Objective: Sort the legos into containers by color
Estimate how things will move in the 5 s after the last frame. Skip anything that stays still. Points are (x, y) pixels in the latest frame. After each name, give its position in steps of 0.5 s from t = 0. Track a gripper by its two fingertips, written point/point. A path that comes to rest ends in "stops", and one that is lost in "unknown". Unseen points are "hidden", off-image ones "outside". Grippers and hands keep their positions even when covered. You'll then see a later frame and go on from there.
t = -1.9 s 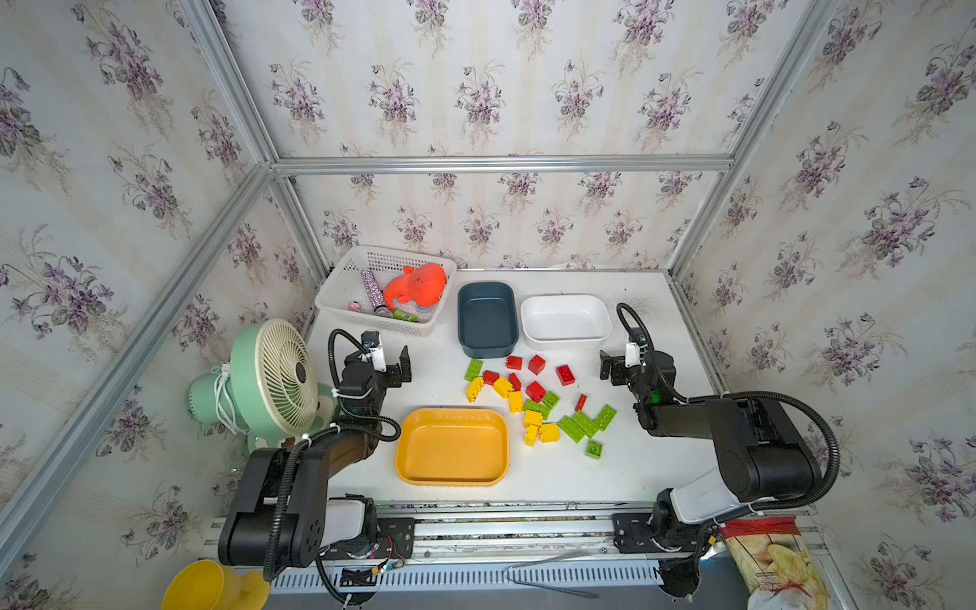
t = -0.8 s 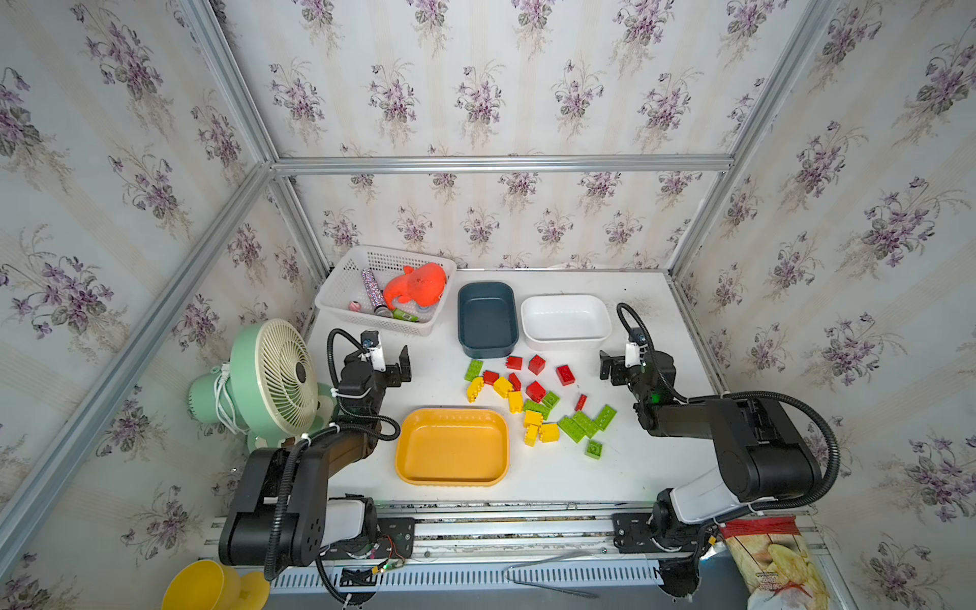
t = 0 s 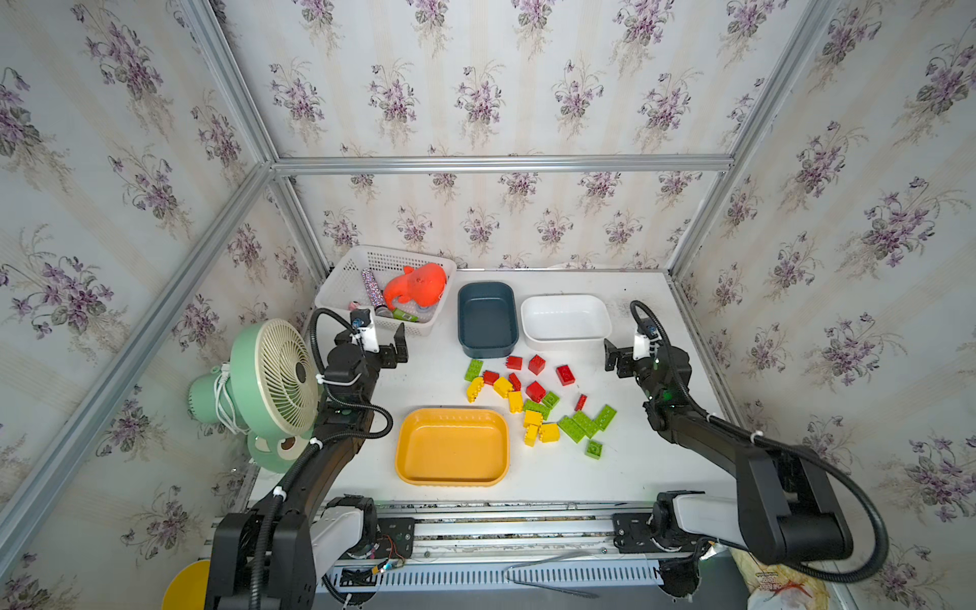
yellow curved lego brick: (474, 389) (474, 389) (474, 389) (474, 389) (474, 389) (474, 389) (474, 389) hidden hidden (479, 323) (479, 330)
robot's left gripper: (362, 324)/(403, 326) (395, 306)/(434, 308) (437, 355)/(472, 367) (462, 363)/(491, 379) (470, 373)/(490, 386) (469, 383)/(484, 392) (475, 383)/(483, 387) (475, 354)/(484, 358) (480, 310)/(489, 313) (479, 318)/(487, 320) (469, 308)/(494, 314)
robot's right gripper: (607, 339)/(645, 333) (597, 338)/(629, 321) (570, 395)/(592, 373) (551, 393)/(571, 374) (546, 387)/(568, 369) (546, 389)/(568, 371) (546, 389)/(567, 371) (547, 388)/(569, 369) (547, 370)/(570, 351) stops

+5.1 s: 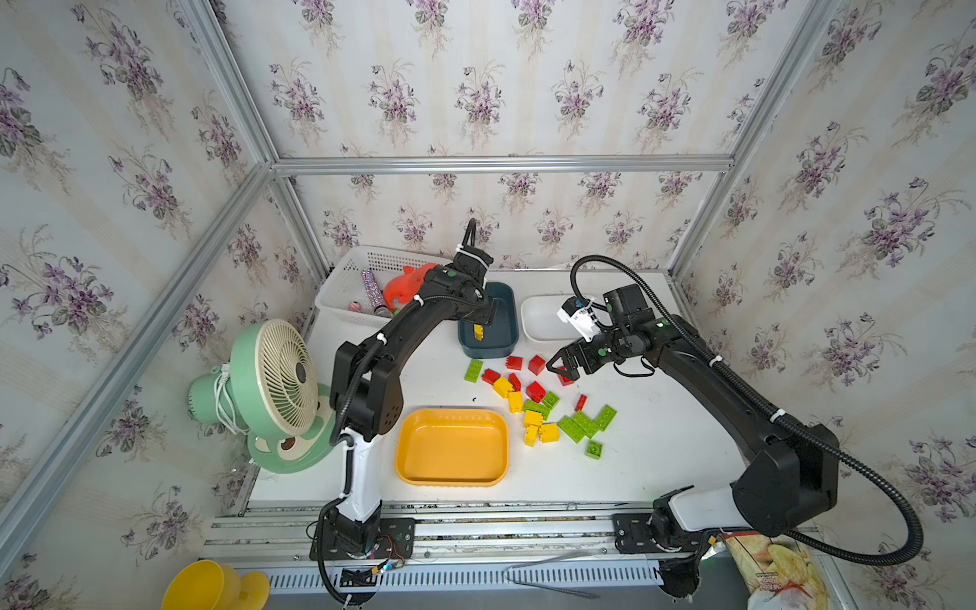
yellow lego brick: (502, 387) (502, 387) (502, 387) (504, 387) (505, 389) (505, 392) (505, 392) (505, 381) (501, 362) (499, 345) hidden
robot's left gripper: (466, 313)/(492, 318) (479, 371)/(508, 369) (494, 385)/(514, 373) (492, 388)/(504, 380) (495, 381)/(509, 372) (492, 389)/(507, 380) (496, 391)/(512, 384) (497, 380)/(509, 375) (488, 326)/(500, 321) (482, 327)/(502, 323) (482, 358)/(512, 354)
robot's right gripper: (548, 366)/(570, 350) (550, 372)/(573, 355) (554, 377)/(577, 359) (557, 380)/(580, 363) (557, 381)/(580, 364) (558, 384)/(581, 366) (558, 385)/(581, 369) (560, 384)/(583, 367) (556, 374)/(579, 359) (554, 369)/(575, 355) (556, 376)/(578, 362)

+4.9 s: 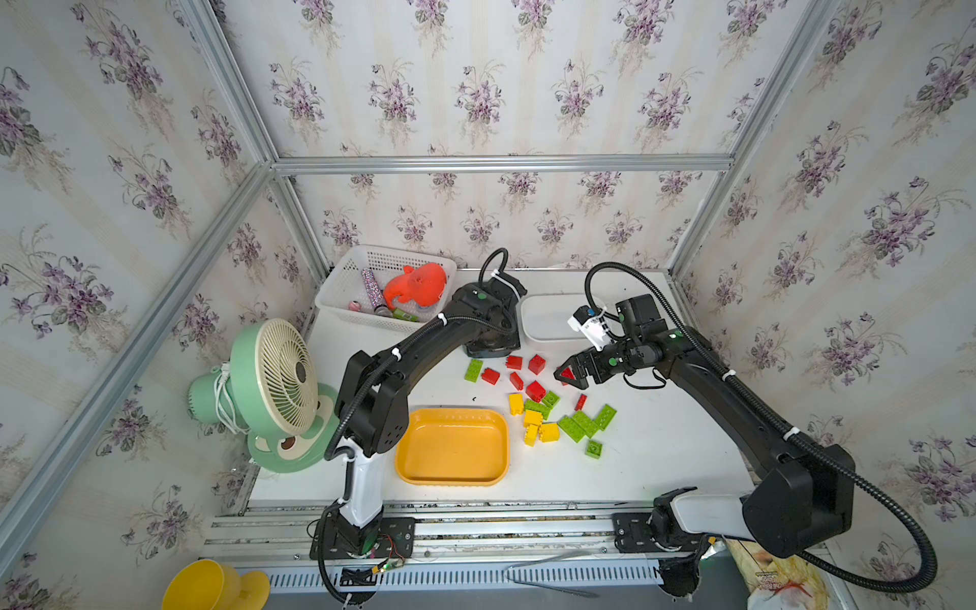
yellow lego brick: (515, 404) (516, 405) (517, 405) (512, 398) hidden hidden (493, 314) stops
robot's left gripper: (481, 349)/(510, 345) (500, 400)/(526, 398) (511, 403)/(524, 402) (506, 394)/(519, 393) (491, 319)/(504, 318) (483, 309)/(494, 308) (473, 300)/(504, 298) (455, 355)/(486, 358) (460, 377)/(481, 382) (461, 374)/(479, 378) (466, 372)/(478, 374)

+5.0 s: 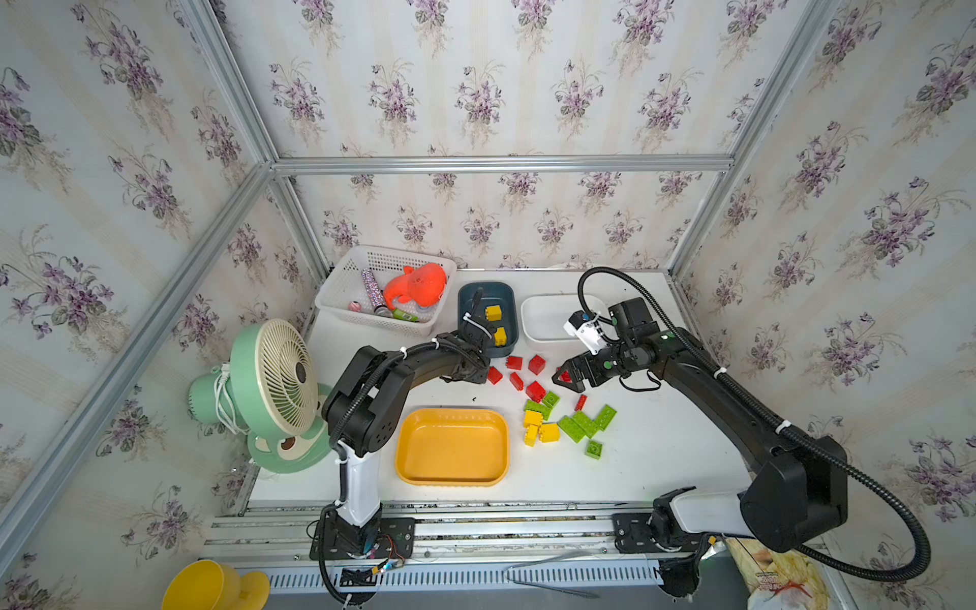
robot's left gripper: (466, 372)/(478, 374) (462, 368)/(474, 371) (438, 407)/(452, 409) (423, 454)/(441, 455) (447, 398)/(476, 399) (468, 389)/(495, 381) (485, 381)/(507, 369) (486, 382)/(501, 374) (481, 381)/(491, 376) (517, 322)/(529, 321) (534, 318)/(553, 318)
robot's right gripper: (554, 379)/(576, 366) (553, 377)/(574, 363) (546, 378)/(566, 363) (539, 372)/(558, 356) (539, 369)/(559, 353) (540, 368)/(562, 351) (547, 366)/(570, 351) (549, 367)/(572, 351) (551, 367)/(574, 352) (561, 358)/(585, 344) (565, 354)/(589, 341)

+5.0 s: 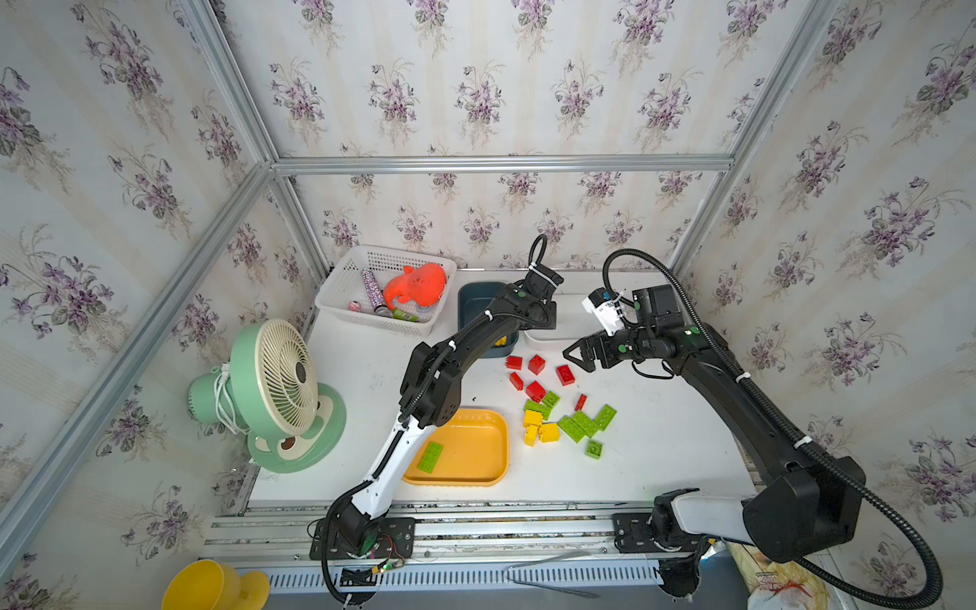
narrow red lego brick: (517, 381) (517, 381) (517, 381) (517, 382) (518, 372) hidden hidden (560, 334) hidden hidden hidden
robot's left gripper: (534, 318)/(553, 318) (514, 335)/(540, 335) (508, 373)/(531, 368) (511, 382)/(522, 378) (514, 379)/(519, 377) (536, 315)/(542, 313) (547, 308)/(554, 306) (513, 304)/(544, 297) (462, 342)/(496, 335) (430, 360)/(461, 350) (432, 367)/(461, 357)
robot's right gripper: (565, 354)/(589, 341) (566, 358)/(590, 345) (566, 364)/(589, 351) (567, 366)/(590, 353) (567, 365)/(590, 352) (570, 359)/(594, 346) (570, 355)/(593, 342) (563, 354)/(586, 341) (519, 373)/(531, 348) (511, 376)/(516, 351) (513, 371)/(518, 347)

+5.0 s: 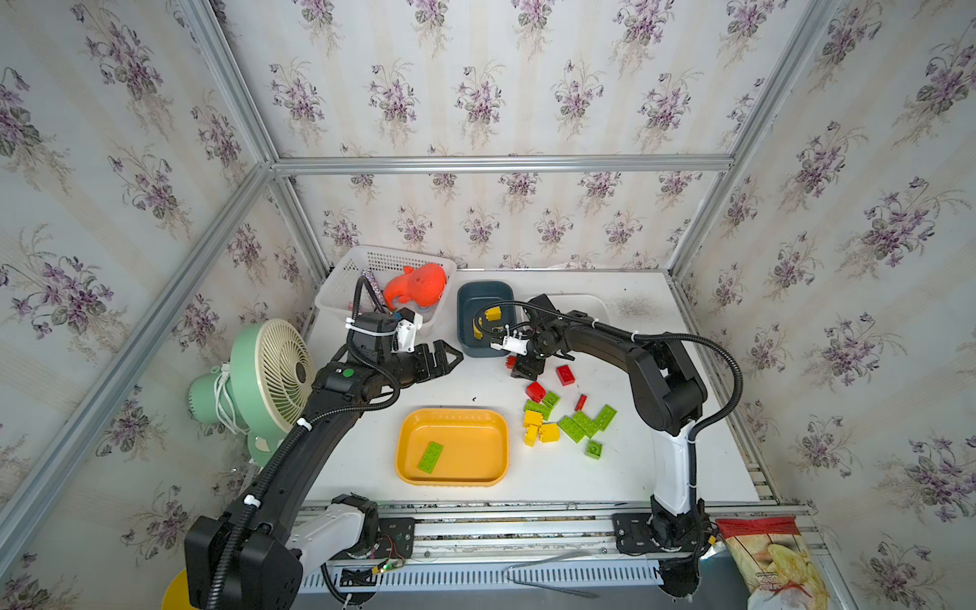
square red lego brick: (514, 363) (514, 363) (512, 366) (509, 369) (519, 352) (532, 337) (546, 323) hidden hidden hidden hidden
robot's left gripper: (432, 367)/(461, 357) (430, 371)/(459, 360) (430, 373)/(459, 362) (430, 374)/(460, 364) (433, 369)/(462, 359) (457, 353)/(484, 344) (461, 351)/(487, 341) (457, 355)/(483, 344) stops
robot's right gripper: (513, 371)/(518, 347) (512, 371)/(516, 349) (511, 373)/(514, 361) (507, 374)/(509, 365) (510, 371)/(512, 361) (544, 321)/(549, 313) (548, 303)/(554, 297) (552, 314)/(566, 302) (536, 362)/(553, 349) (529, 362)/(542, 351) (533, 365)/(540, 358)

